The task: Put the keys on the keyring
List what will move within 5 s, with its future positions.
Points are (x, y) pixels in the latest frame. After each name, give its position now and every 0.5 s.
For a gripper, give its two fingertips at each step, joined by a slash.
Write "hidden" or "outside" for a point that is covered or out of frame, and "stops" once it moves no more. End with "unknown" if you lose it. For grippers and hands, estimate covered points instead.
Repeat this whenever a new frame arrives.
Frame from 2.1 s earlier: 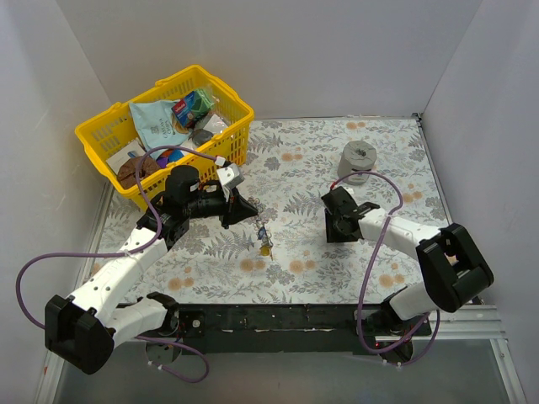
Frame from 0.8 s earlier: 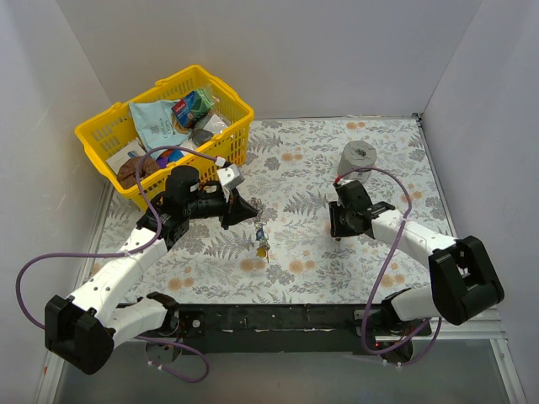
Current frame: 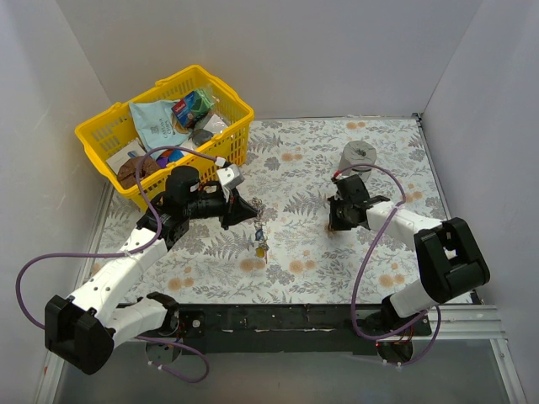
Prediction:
key with yellow tag: (330, 228) (313, 227) (306, 232) (304, 232) hidden hidden hidden hidden hidden hidden hidden
small silver key: (332, 235) (319, 235) (318, 243) (319, 244) (318, 244) (318, 244) (318, 244) (318, 244) (318, 245) hidden hidden
robot's right gripper: (329, 228)/(329, 228) (311, 225)/(311, 225) (305, 227)/(315, 223) (303, 236)/(312, 232) (299, 234)/(309, 230) (298, 234)/(308, 229) (295, 238)/(304, 231) (295, 234)/(303, 228) (300, 241)/(307, 237) (308, 251)/(315, 247) (305, 251)/(312, 248)

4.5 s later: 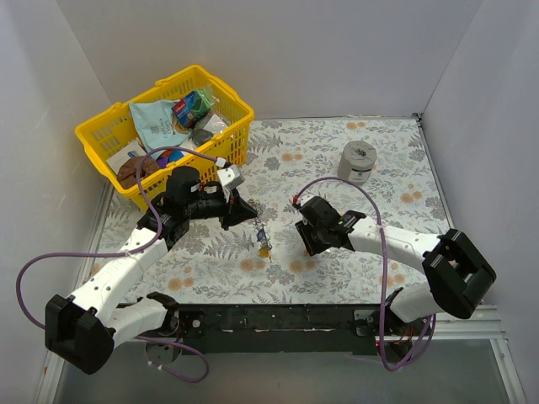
keyring with colored tagged keys: (261, 230) (261, 230) (262, 231) (262, 231) (266, 232) (276, 235) (278, 239) (279, 241) (281, 241) stops
key with yellow tag: hidden hidden hidden (305, 244) (311, 233) (309, 224) (300, 222) (295, 219) (294, 221) stops
robot's left gripper: (257, 213)/(257, 214) (257, 213)/(257, 214) (257, 213)/(257, 214) (257, 213)/(257, 214) (261, 215)/(261, 216) (274, 220)/(275, 221) (278, 220)/(279, 222) (280, 222)/(280, 223) (282, 222)/(283, 223) (287, 224)/(288, 225) (287, 223)/(288, 224)
robot's right gripper: (307, 250)/(315, 246) (305, 251)/(312, 249) (305, 254)/(310, 253) (308, 249)/(308, 249) (315, 242)/(315, 242) (312, 231)/(312, 231) (304, 228)/(304, 228) (299, 225)/(299, 225) (298, 226)/(298, 226) (294, 231)/(294, 231) (295, 229)/(295, 229)

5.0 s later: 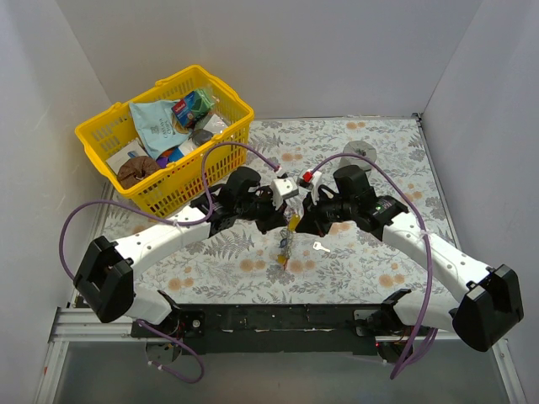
keyring with colored tagged keys: (285, 242) (290, 239) (293, 236) (291, 232) (291, 228) stops
key with yellow tag: (294, 224) (301, 218) (303, 216) (307, 214) (307, 215) (304, 218) (302, 223) (304, 221) (307, 220) (303, 219) (301, 219)
robot's left gripper: (287, 223)/(288, 224) (289, 221)/(289, 223) (289, 218)/(290, 219) (291, 214)/(292, 215) (292, 208)/(292, 210) (302, 207)/(302, 208) (301, 213)/(302, 214) (300, 209)/(300, 210) stops
robot's right gripper: (295, 229)/(295, 229) (302, 222)/(302, 222) (304, 222)/(304, 222) (307, 221)/(307, 221) (308, 221)/(308, 221) (305, 219)/(305, 219) (303, 215)/(303, 215) (305, 214)/(305, 214) (307, 213)/(307, 213) (305, 214)/(305, 214) (302, 211)/(302, 211)

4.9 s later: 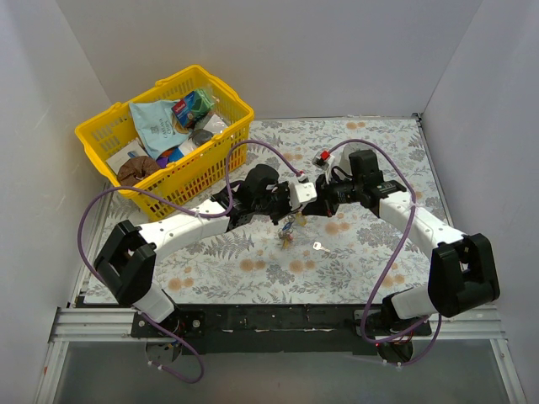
key with yellow tag: (301, 219) (302, 218) (299, 238) stops
robot's right gripper: (302, 211)/(302, 211) (302, 210)/(302, 210) (302, 206)/(302, 206) (309, 225)/(314, 221) (308, 227)/(315, 224) (308, 234)/(313, 233) (307, 235)/(310, 235) (307, 235)/(308, 235) (309, 235)/(309, 235) (312, 230)/(312, 230) (306, 234)/(312, 234)

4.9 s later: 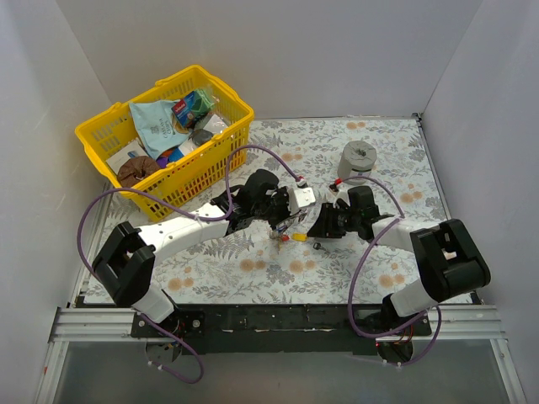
key with yellow tag: (300, 237) (297, 237) (296, 237) (302, 234) (302, 232) (296, 230) stops
robot's right gripper: (307, 233)/(313, 234) (303, 233)/(307, 234) (303, 234)/(303, 234) (309, 228)/(309, 228) (309, 228)/(309, 228) (299, 222)/(299, 222) (297, 219)/(297, 219) stops

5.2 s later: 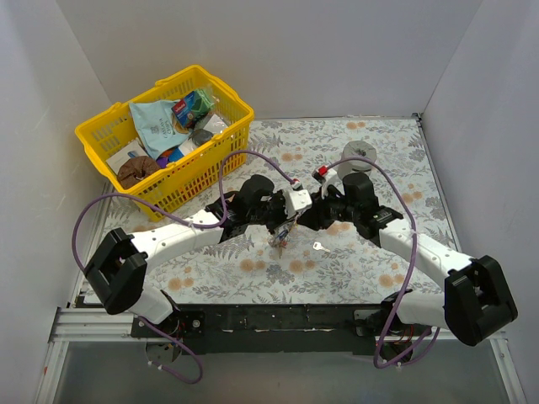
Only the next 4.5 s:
keyring with colored tagged keys: (281, 233) (281, 234) (283, 234) (284, 233) (288, 235) (290, 237) stops
key with yellow tag: (295, 227) (295, 230) (295, 229) (292, 228) (295, 232) (295, 233) (296, 233) (299, 236) (303, 238) (307, 241)
robot's left gripper: (294, 218)/(295, 220) (293, 222)/(294, 223) (292, 222)/(292, 223) (290, 221)/(291, 223) (292, 222)/(292, 224) (292, 223)/(292, 224) (292, 223)/(293, 224) (292, 222)/(293, 224) (292, 216)/(293, 225) (301, 223)/(302, 229)
robot's right gripper: (296, 220)/(301, 217) (296, 231)/(309, 216) (297, 234)/(305, 218) (297, 231)/(300, 221) (294, 233)/(297, 223) (294, 228)/(296, 219) (293, 224)/(294, 220) (293, 222)/(293, 222) (300, 222)/(300, 222) (307, 231)/(307, 231)

